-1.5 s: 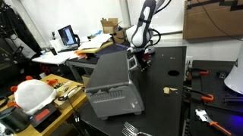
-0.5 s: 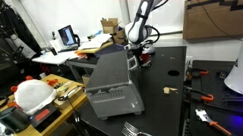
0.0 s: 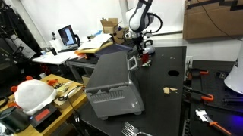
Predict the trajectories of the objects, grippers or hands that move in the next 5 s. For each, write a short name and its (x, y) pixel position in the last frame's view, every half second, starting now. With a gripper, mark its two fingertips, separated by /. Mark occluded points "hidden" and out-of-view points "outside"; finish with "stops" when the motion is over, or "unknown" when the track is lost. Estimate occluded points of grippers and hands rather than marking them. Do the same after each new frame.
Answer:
gripper: (141, 56)/(141, 58) (145, 47)/(145, 48) (146, 49)/(146, 51) (144, 47)/(144, 52) (148, 49)/(146, 53) (149, 50)/(145, 55) (148, 53)/(144, 57) (147, 62)/(143, 66) (143, 66)/(139, 69) stops

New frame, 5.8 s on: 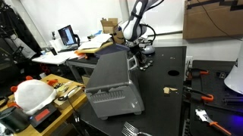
gripper: (141, 62)/(139, 66) (138, 54)/(137, 58) (139, 49)/(141, 54) (140, 52)/(143, 56) stops

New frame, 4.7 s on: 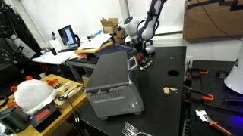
gripper: (139, 52)/(145, 56) (139, 53)/(145, 57) (139, 56)/(144, 61) (138, 54)/(142, 60) (138, 54)/(143, 60) (137, 53)/(143, 58) (137, 51)/(142, 56) (137, 50)/(142, 56) (136, 54)/(142, 59) (136, 54)/(140, 58) (137, 56)/(138, 57)

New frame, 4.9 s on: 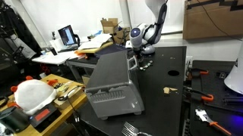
red plastic cup: (139, 57) (139, 57) (140, 57) (141, 57) (144, 56) (144, 55) (144, 55) (143, 54) (143, 55) stops
gripper: (136, 55)/(138, 57) (137, 56)/(137, 56) (137, 55)/(137, 55) (139, 55)/(139, 55) (142, 54)/(142, 54) (143, 51)/(144, 51) (143, 52)/(143, 52) (142, 53)/(143, 53) (143, 54)/(143, 54) (144, 55)/(144, 55) (144, 56)/(144, 56)

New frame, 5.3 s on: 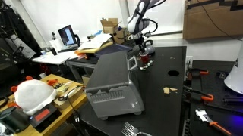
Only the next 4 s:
gripper: (144, 55)/(144, 56) (143, 53)/(144, 55) (143, 53)/(143, 54) (143, 53)/(143, 53) (142, 51)/(144, 53) (139, 45)/(142, 48) (136, 40)/(140, 43) (132, 39)/(138, 42) (131, 39)/(138, 41)

